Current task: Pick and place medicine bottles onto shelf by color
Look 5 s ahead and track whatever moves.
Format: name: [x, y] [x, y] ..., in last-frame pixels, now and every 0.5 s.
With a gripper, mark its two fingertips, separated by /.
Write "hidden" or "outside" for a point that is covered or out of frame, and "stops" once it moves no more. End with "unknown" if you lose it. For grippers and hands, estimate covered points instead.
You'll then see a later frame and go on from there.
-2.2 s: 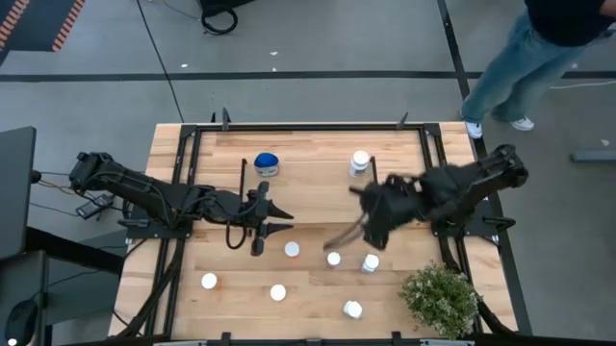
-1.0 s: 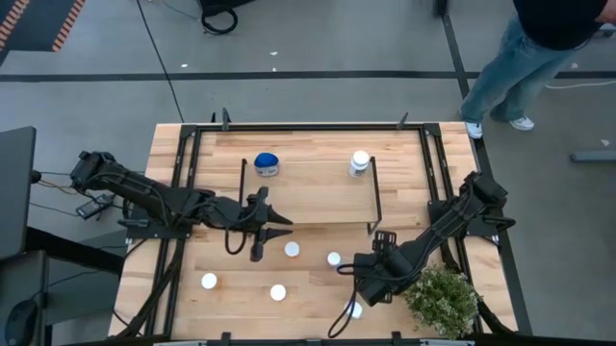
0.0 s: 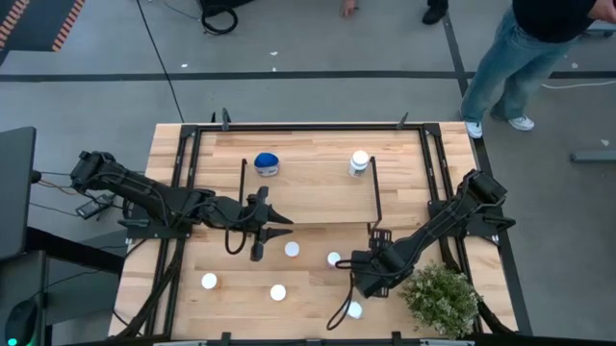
robot's right gripper: [371, 273]/[373, 251] [370, 271]/[371, 252] [371, 270]/[372, 252] [370, 272]/[371, 256] [363, 272]/[363, 258] [353, 220]/[354, 206] [352, 199]/[355, 187] [359, 196]/[362, 183] stops

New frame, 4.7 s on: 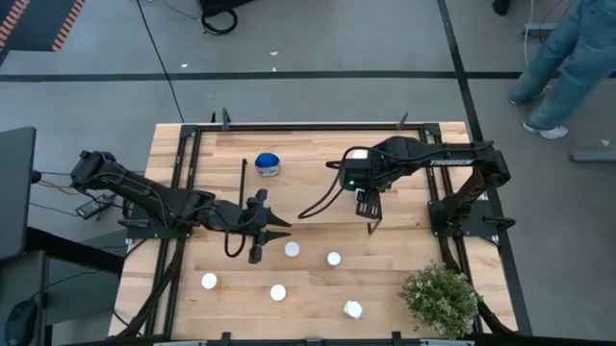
robot's left gripper: [291, 226]/[291, 234] [291, 226]/[291, 234] [291, 226]/[291, 234] [291, 226]/[291, 234] [291, 226]/[291, 234] [292, 230]/[291, 238] [319, 231]/[318, 240] [337, 251]/[335, 270] [342, 250]/[341, 270] [336, 248]/[336, 268] [336, 249]/[336, 269]
robot's right gripper: [362, 198]/[365, 185] [361, 200]/[363, 186] [360, 199]/[363, 183] [357, 201]/[361, 184] [346, 253]/[348, 234] [354, 275]/[355, 257] [358, 273]/[362, 256] [361, 275]/[366, 258] [365, 279]/[370, 261] stops

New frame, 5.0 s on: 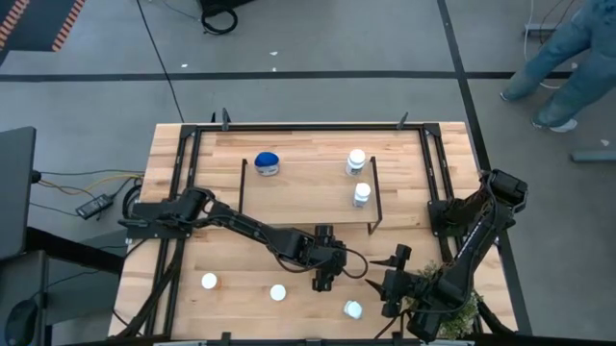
robot's left gripper: [336, 249]/[336, 269] [333, 252]/[333, 264] [331, 252]/[331, 265] [297, 232]/[299, 247] [267, 192]/[273, 205] [262, 184]/[269, 195] stops

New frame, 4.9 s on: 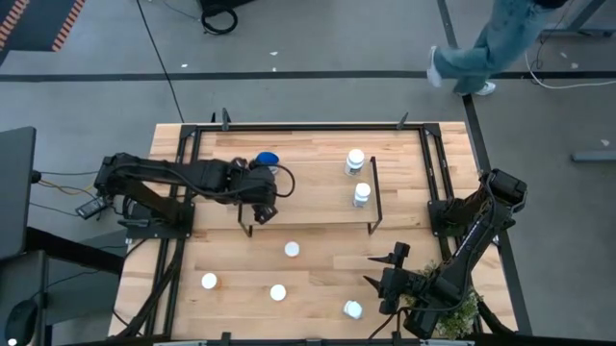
square white medicine bottle: [352, 309] [352, 309] [352, 309] [352, 309] [351, 309] [349, 311] [343, 324] stops
robot's left gripper: [260, 183]/[270, 197] [263, 187]/[272, 202] [285, 219]/[290, 234] [310, 235]/[312, 251] [316, 244]/[318, 259] [321, 239]/[323, 254] [318, 241]/[319, 255] stops
robot's right gripper: [364, 276]/[369, 258] [364, 276]/[369, 258] [362, 290]/[364, 272] [358, 311]/[356, 291] [356, 321]/[354, 302] [355, 323]/[353, 299] [352, 324]/[350, 300] [348, 333]/[345, 308] [348, 335]/[343, 310] [350, 336]/[342, 312] [347, 336]/[339, 313]

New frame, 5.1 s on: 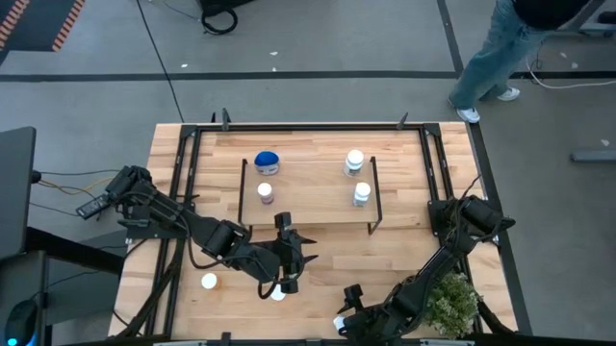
square white medicine bottle: [343, 324] [343, 324] [342, 326] [342, 323] [332, 275] [323, 218] [320, 169] [322, 161] [324, 164] stops
robot's left gripper: [316, 242]/[318, 255] [316, 242]/[317, 254] [315, 242]/[317, 254] [315, 242]/[316, 253] [304, 244]/[305, 254] [296, 242]/[298, 252] [292, 241]/[294, 250] stops
robot's right gripper: [346, 337]/[338, 313] [343, 339]/[336, 316] [343, 336]/[337, 320] [341, 329]/[336, 315] [330, 303]/[328, 287] [314, 224]/[315, 209] [318, 168]/[322, 156] [318, 164]/[323, 154] [316, 166]/[322, 155] stops

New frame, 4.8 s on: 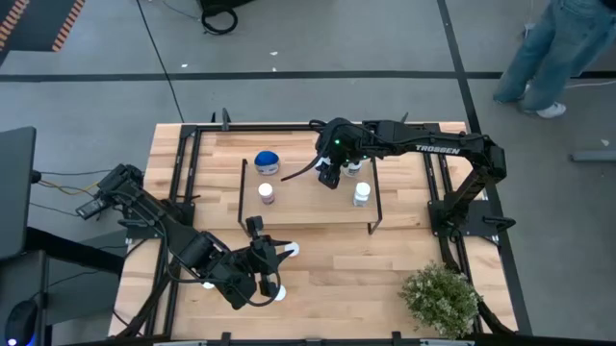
robot's left gripper: [292, 242]/[293, 249] [292, 242]/[293, 249] [292, 242]/[293, 249] [290, 240]/[292, 248] [291, 251]/[292, 266] [280, 274]/[278, 292] [282, 285]/[277, 307] [282, 283]/[276, 305] [283, 283]/[278, 303] [282, 285]/[278, 301] [294, 256]/[292, 272]
robot's right gripper: [316, 169]/[322, 155] [316, 171]/[321, 156] [308, 180]/[312, 162] [324, 258]/[321, 239] [326, 283]/[323, 264] [335, 288]/[330, 269] [339, 294]/[335, 275] stops

